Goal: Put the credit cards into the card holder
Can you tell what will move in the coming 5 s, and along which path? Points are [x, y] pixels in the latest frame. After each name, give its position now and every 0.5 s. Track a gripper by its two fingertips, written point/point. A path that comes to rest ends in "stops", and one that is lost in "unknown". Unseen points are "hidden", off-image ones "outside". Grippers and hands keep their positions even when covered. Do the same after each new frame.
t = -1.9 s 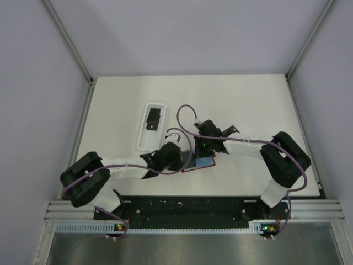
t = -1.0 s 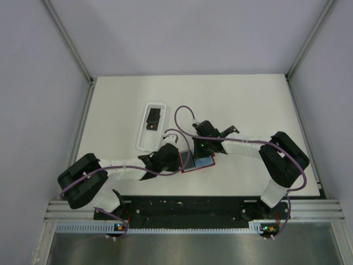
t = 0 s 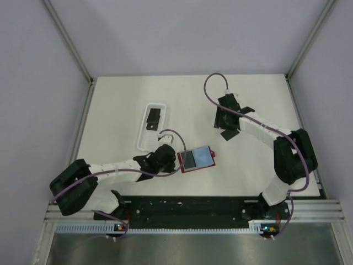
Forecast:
black credit card: [230, 132] [230, 132] [229, 134] [226, 139] [223, 148] [219, 172] [218, 177] hidden [208, 176] [205, 176] [202, 177]
robot's left gripper: [174, 165]/[174, 165] [171, 164]/[171, 164] [171, 164]/[171, 164] [169, 164]/[169, 164] [166, 164]/[166, 164] [171, 158]/[171, 158] [173, 162]/[173, 162] [172, 172]/[172, 172] [185, 179]/[185, 179] [192, 179]/[192, 179] [196, 178]/[196, 178]
robot's right gripper: [218, 126]/[227, 127] [227, 123]/[236, 125] [228, 123]/[236, 125] [228, 128]/[235, 130] [224, 140]/[230, 141] [223, 167]/[231, 167] [220, 178]/[227, 178] [209, 180]/[216, 180] [213, 173]/[221, 173] [204, 172]/[211, 171] [199, 173]/[205, 172]

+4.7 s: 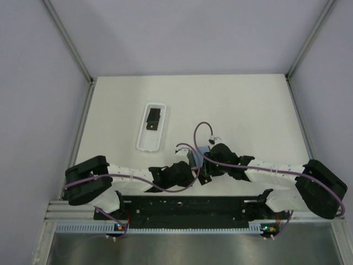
black credit card: [204, 176] [200, 178] [192, 184] [189, 186] [189, 186] [189, 186] [189, 186] [189, 186] [189, 188] [188, 190] [190, 183]
robot's left gripper: [194, 179]/[194, 179] [195, 179]/[195, 179] [187, 186]/[187, 186] [181, 186]/[181, 186] [174, 182]/[174, 182] [179, 173]/[179, 173] [185, 172]/[185, 172] [188, 174]/[188, 174] [188, 176]/[188, 176] [189, 180]/[189, 180] [172, 168]/[176, 168]
robot's right gripper: [201, 171]/[208, 171] [198, 174]/[204, 173] [190, 181]/[196, 180] [190, 190]/[196, 189] [197, 196]/[205, 195] [195, 196]/[202, 197] [193, 195]/[199, 197] [191, 195]/[196, 197] [190, 194]/[194, 196] [192, 195]/[193, 196] [193, 188]/[193, 188]

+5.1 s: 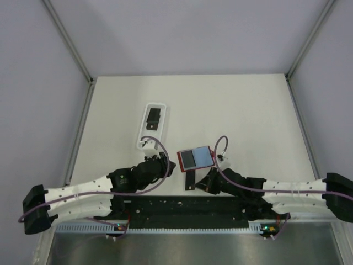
black credit card: [190, 180] [194, 176] [189, 171] [186, 167] [186, 168] [189, 171] [190, 173] [197, 163] [206, 151] [211, 149] [210, 155]
robot's left gripper: [170, 164]/[174, 164] [169, 171]/[180, 171] [172, 164]/[182, 165] [180, 166]/[185, 168] [184, 167]/[184, 167] [188, 173]/[188, 173] [189, 173]/[189, 173] [187, 171]/[189, 173] [170, 154]/[182, 154] [175, 153]/[175, 153] [185, 158]/[185, 158]
robot's right gripper: [195, 185]/[195, 185] [199, 181]/[199, 181] [195, 171]/[195, 171] [192, 172]/[192, 172] [193, 173]/[193, 172] [193, 172]/[193, 172] [193, 173]/[193, 172] [193, 170]/[193, 170] [209, 153]/[209, 153] [215, 150]/[215, 150] [210, 156]/[210, 156]

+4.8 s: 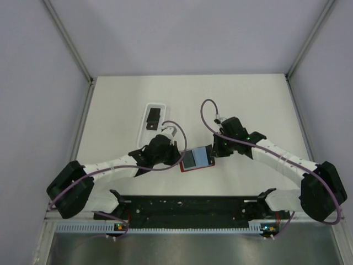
black credit card: [210, 155] [210, 156] [209, 157] [208, 157] [205, 158] [202, 157] [208, 157] [212, 160] [212, 161] [210, 161] [209, 159]
robot's left gripper: [182, 158]/[182, 158] [189, 157]/[189, 157] [189, 161]/[189, 161] stops
robot's right gripper: [211, 155]/[211, 155] [211, 157]/[211, 157] [211, 157]/[211, 157] [209, 157]/[209, 157] [205, 158]/[205, 158] [200, 156]/[200, 156] [211, 152]/[211, 152] [214, 161]/[214, 161] [213, 161]/[213, 161] [211, 161]/[211, 161] [210, 159]/[210, 159]

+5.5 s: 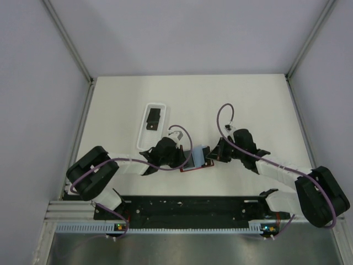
black credit card: [207, 156] [202, 159] [193, 160] [194, 159] [197, 155] [197, 156] [197, 157] [198, 154] [198, 155] stops
robot's left gripper: [189, 164]/[189, 164] [186, 163]/[186, 163] [180, 161]/[180, 161] stops
robot's right gripper: [207, 156]/[207, 156] [202, 159]/[202, 159] [194, 160]/[194, 160] [195, 158]/[195, 158] [198, 154]/[198, 154] [199, 156]/[199, 156] [199, 156]/[199, 156] [199, 154]/[199, 154] [199, 154]/[199, 154] [198, 155]/[198, 155] [197, 157]/[197, 157]

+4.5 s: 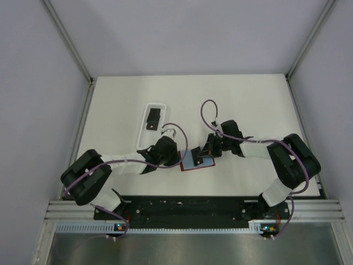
robot's left gripper: [180, 160]/[180, 160] [180, 160]/[180, 160] [180, 160]/[180, 160] [180, 160]/[180, 160] [181, 160]/[181, 160] [182, 160]/[182, 160] [183, 160]/[183, 160] [176, 151]/[176, 151] [150, 151]/[158, 150] [144, 152]/[152, 150] [142, 153]/[150, 152]
robot's right gripper: [198, 156]/[198, 156] [197, 157]/[197, 157] [193, 159]/[193, 159] [197, 155]/[201, 156] [206, 154]/[206, 154] [202, 156]/[202, 156] [198, 157]/[198, 157] [197, 143]/[202, 143] [166, 132]/[174, 133] [156, 132]/[163, 133] [159, 132]/[160, 132]

